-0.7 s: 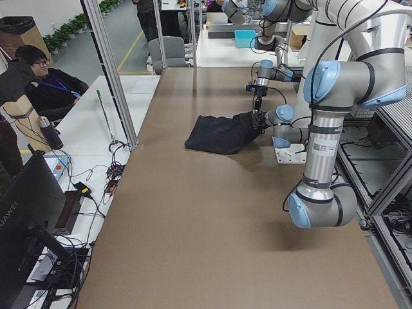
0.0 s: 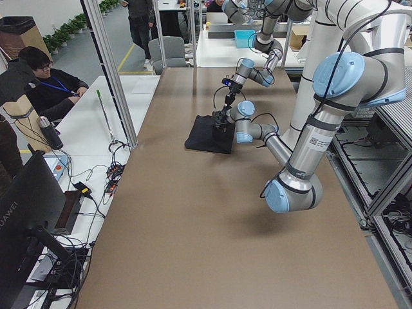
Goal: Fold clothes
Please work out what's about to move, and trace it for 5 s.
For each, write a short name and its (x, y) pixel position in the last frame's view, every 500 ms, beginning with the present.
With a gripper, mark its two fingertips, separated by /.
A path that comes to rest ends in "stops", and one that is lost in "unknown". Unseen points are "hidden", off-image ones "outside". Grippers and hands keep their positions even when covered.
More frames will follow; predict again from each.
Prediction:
left gripper: (223, 133)/(225, 131) (215, 136)/(216, 134) (206, 139)/(207, 137) (197, 143)/(198, 141) (189, 146)/(190, 145) (187, 151)/(185, 149) (184, 154)/(181, 151) (181, 155)/(177, 153) (173, 167)/(169, 165) (155, 196)/(152, 193) (138, 224)/(135, 222)
right gripper: (222, 112)/(224, 113) (215, 114)/(217, 115) (209, 116)/(211, 116) (210, 115)/(212, 115) (212, 114)/(214, 114) (213, 115)/(215, 115) (204, 112)/(206, 111) (191, 107)/(193, 106) (186, 98)/(188, 97) (192, 82)/(195, 81) (199, 66)/(201, 65)

